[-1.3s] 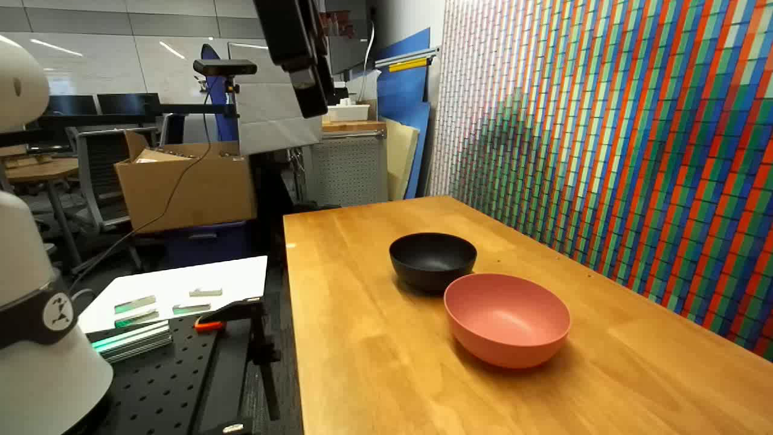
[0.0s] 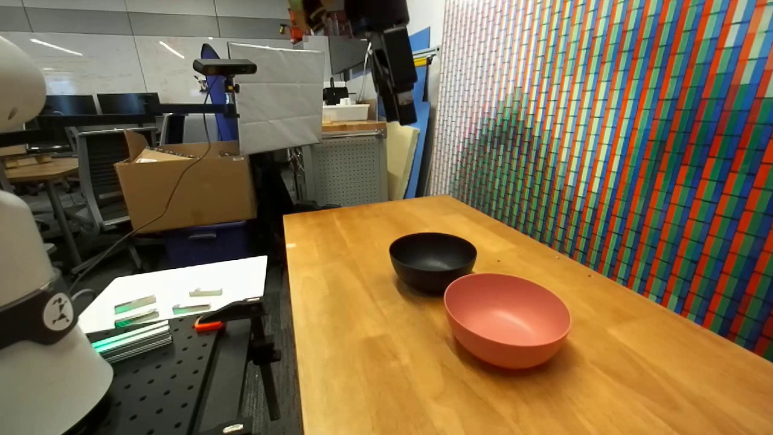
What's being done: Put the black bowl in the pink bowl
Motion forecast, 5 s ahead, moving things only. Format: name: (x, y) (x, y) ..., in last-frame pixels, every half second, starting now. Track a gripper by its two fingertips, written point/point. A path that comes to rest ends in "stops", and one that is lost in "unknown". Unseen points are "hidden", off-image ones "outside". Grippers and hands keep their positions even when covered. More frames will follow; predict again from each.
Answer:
black bowl: (432, 261) (432, 261) (432, 261) (432, 261) (432, 260) (432, 259) (450, 255) (469, 247) (489, 237) (508, 228) (510, 255)
gripper: (409, 124)/(395, 122) (451, 181)/(433, 179) (463, 236)/(444, 226) (469, 265)/(450, 251) (476, 280)/(456, 264) (468, 284)/(459, 277) (469, 276)/(466, 274) (482, 261)/(480, 260) (509, 229)/(507, 228) (533, 234)/(530, 233) (518, 276)/(516, 273)

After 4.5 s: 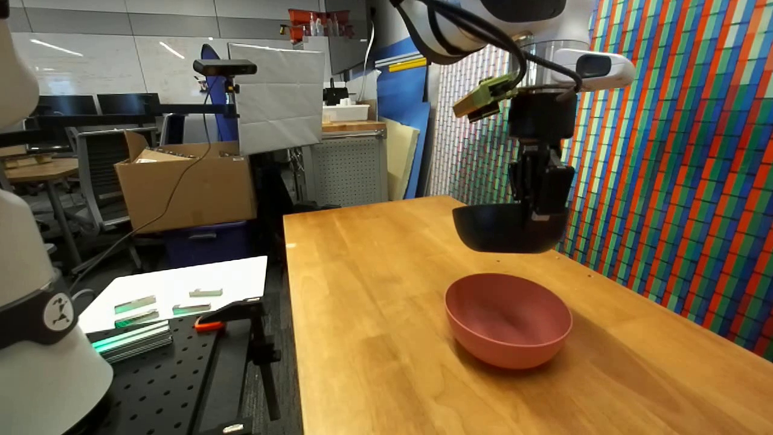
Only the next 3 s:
black bowl: (510, 227) (510, 257) (510, 287) (510, 308) stops
gripper: (533, 237)/(530, 236) (517, 277)/(514, 274) (514, 277)/(512, 274) (514, 285)/(506, 268) (520, 275)/(501, 246) (504, 192)/(476, 183) (502, 140)/(469, 141)

